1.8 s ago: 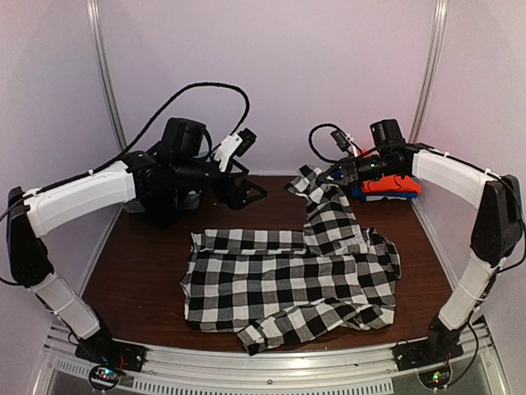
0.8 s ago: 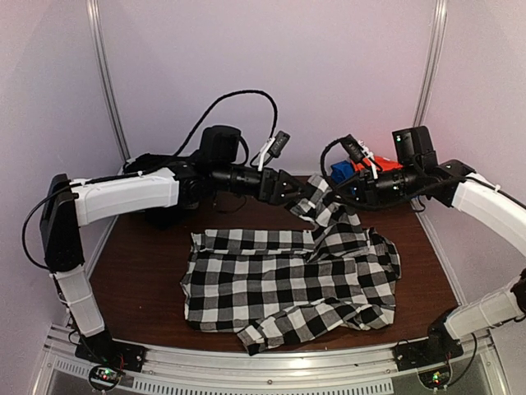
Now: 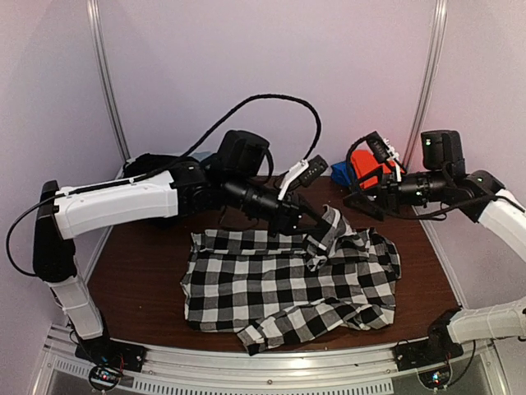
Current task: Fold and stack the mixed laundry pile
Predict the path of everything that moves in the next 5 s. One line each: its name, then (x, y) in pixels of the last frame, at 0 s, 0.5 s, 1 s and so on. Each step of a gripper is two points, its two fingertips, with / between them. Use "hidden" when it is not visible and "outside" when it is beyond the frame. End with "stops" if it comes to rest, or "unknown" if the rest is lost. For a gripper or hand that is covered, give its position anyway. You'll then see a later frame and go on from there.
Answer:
black and white checkered shirt: (292, 281) (291, 283) (290, 284) (290, 284) (290, 284) (290, 284) (290, 284) (290, 284) (290, 284) (286, 265) (283, 256)
left gripper: (328, 225)/(325, 230) (293, 233)/(290, 238) (260, 242)/(256, 247) (244, 247)/(240, 253) (230, 223)/(225, 232) (221, 231)/(216, 239) (212, 251)/(207, 257) (212, 255)/(207, 260) (219, 248)/(213, 252) (218, 231)/(213, 235) (217, 224)/(211, 229)
right gripper: (351, 184)/(344, 202) (345, 200)/(349, 211) (339, 217)/(353, 223) (343, 232)/(358, 237) (342, 222)/(357, 227) (341, 227)/(356, 233) (342, 239)/(357, 244) (343, 242)/(357, 247) (345, 239)/(358, 243) (342, 222)/(355, 227) (339, 219)/(351, 224)

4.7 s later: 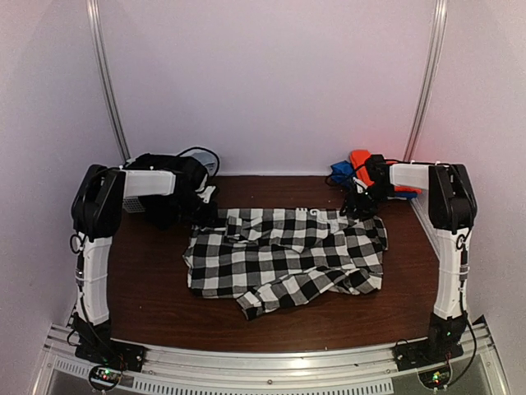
black and white checkered shirt: (284, 255) (282, 257) (280, 258) (282, 251) (284, 244) (284, 244) (285, 246) (290, 256) (292, 260) (291, 262) (291, 266)
left gripper: (218, 222)/(212, 227) (216, 226)/(210, 231) (215, 229)/(208, 234) (218, 232)/(211, 238) (235, 237)/(224, 248) (256, 270)/(243, 283) (266, 307)/(256, 315) (260, 336)/(252, 344) (249, 288)/(230, 296) (216, 284)/(204, 292) (206, 290)/(198, 298)
right gripper: (341, 214)/(353, 219) (337, 223)/(350, 228) (333, 232)/(346, 238) (332, 229)/(345, 235) (336, 209)/(348, 216) (349, 202)/(356, 210) (360, 213)/(364, 224) (361, 220)/(362, 232) (346, 246)/(357, 254) (330, 273)/(343, 278) (338, 289)/(351, 297)

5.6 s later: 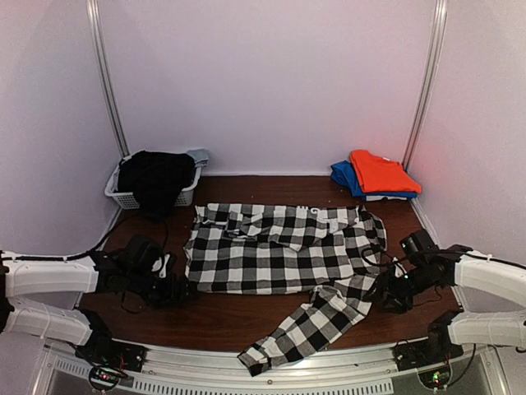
black and white checkered shirt: (293, 266) (293, 266) (293, 265) (293, 264) (293, 262) (296, 257) (297, 254) stops
left gripper: (197, 287)/(192, 300) (204, 288)/(198, 294) (197, 286)/(194, 290) (197, 283)/(194, 287) (196, 276)/(193, 281) (194, 257)/(191, 262) (203, 238)/(200, 242) (207, 235)/(203, 239) (208, 235)/(204, 240) (209, 236)/(204, 241) (212, 226)/(205, 235)
right gripper: (363, 297)/(378, 309) (359, 296)/(371, 308) (363, 293)/(367, 298) (364, 278)/(368, 283) (368, 264)/(371, 269) (372, 251)/(375, 255) (369, 237)/(373, 241) (366, 235)/(370, 239) (364, 236)/(369, 241) (362, 239)/(368, 243) (364, 235)/(372, 241)

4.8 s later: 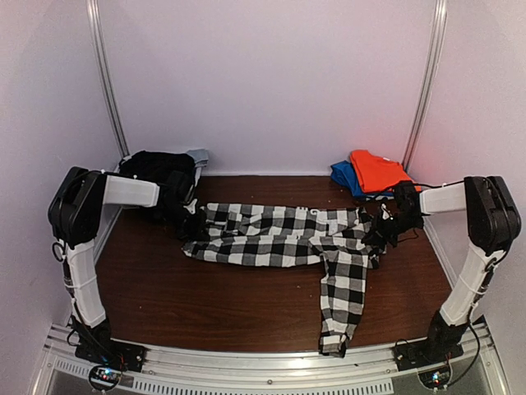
black and white checkered shirt: (297, 251) (297, 251) (297, 251) (297, 251) (297, 251) (295, 248) (288, 239) (288, 239) (288, 239) (288, 238) (290, 232)
left gripper: (210, 237)/(205, 242) (217, 210)/(205, 225) (278, 259)/(254, 266) (319, 342)/(304, 349) (335, 350)/(327, 357) (328, 321)/(323, 326) (311, 233)/(307, 237) (312, 231)/(308, 236) (313, 230)/(309, 235) (307, 227)/(303, 232) (264, 182)/(259, 188)
right gripper: (362, 240)/(367, 244) (368, 228)/(380, 235) (376, 213)/(385, 225) (375, 225)/(387, 239) (374, 225)/(386, 239) (370, 220)/(382, 232) (361, 191)/(365, 198) (343, 209)/(346, 219) (326, 227)/(327, 239) (318, 228)/(321, 234) (327, 169)/(330, 175)

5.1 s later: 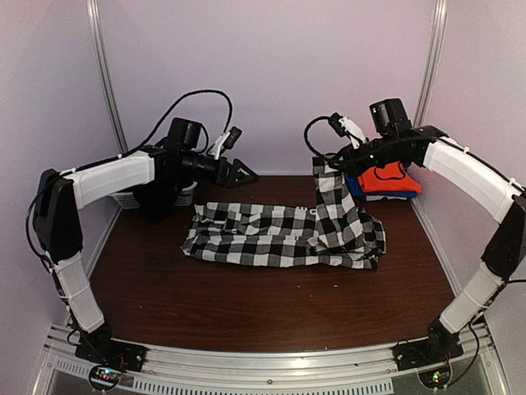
left gripper: (258, 176)/(252, 182) (239, 180)/(228, 192) (233, 177)/(224, 190) (217, 181)/(209, 196) (201, 185)/(195, 201) (195, 198)/(192, 214) (207, 206)/(199, 218) (234, 221)/(220, 227) (231, 225)/(220, 231) (227, 229)/(218, 234) (223, 232)/(215, 237)
right gripper: (328, 161)/(331, 166) (334, 139)/(336, 146) (334, 123)/(337, 129) (306, 153)/(309, 160) (278, 183)/(282, 189) (251, 208)/(257, 213) (244, 198)/(254, 205) (317, 209)/(330, 216) (328, 215)/(341, 221) (335, 221)/(349, 227) (337, 228)/(350, 233)

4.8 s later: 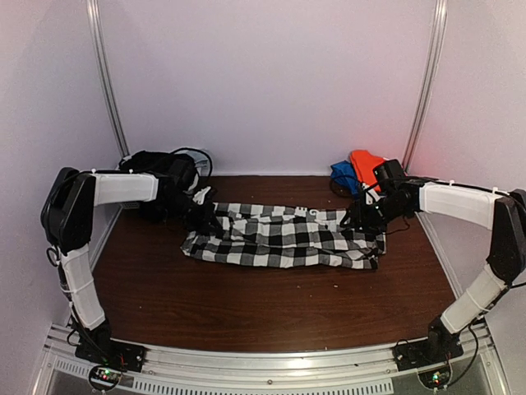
black and white checkered shirt: (285, 236) (285, 236) (283, 239) (273, 256) (268, 259) (264, 262) (261, 263) (265, 259) (265, 259) (281, 255) (281, 256)
left gripper: (224, 231)/(217, 236) (222, 232)/(215, 237) (229, 235)/(222, 241) (223, 277)/(215, 285) (219, 277)/(211, 284) (216, 276)/(207, 283) (216, 281)/(207, 287) (228, 289)/(219, 295) (224, 270)/(216, 276) (248, 282)/(241, 288) (254, 292)/(244, 299)
right gripper: (340, 225)/(353, 230) (332, 236)/(345, 241) (334, 251)/(347, 256) (336, 248)/(348, 253) (325, 244)/(337, 249) (315, 239)/(325, 244) (302, 230)/(311, 235) (287, 220)/(297, 224) (288, 236)/(300, 241) (295, 221)/(305, 227) (298, 246)/(309, 251)

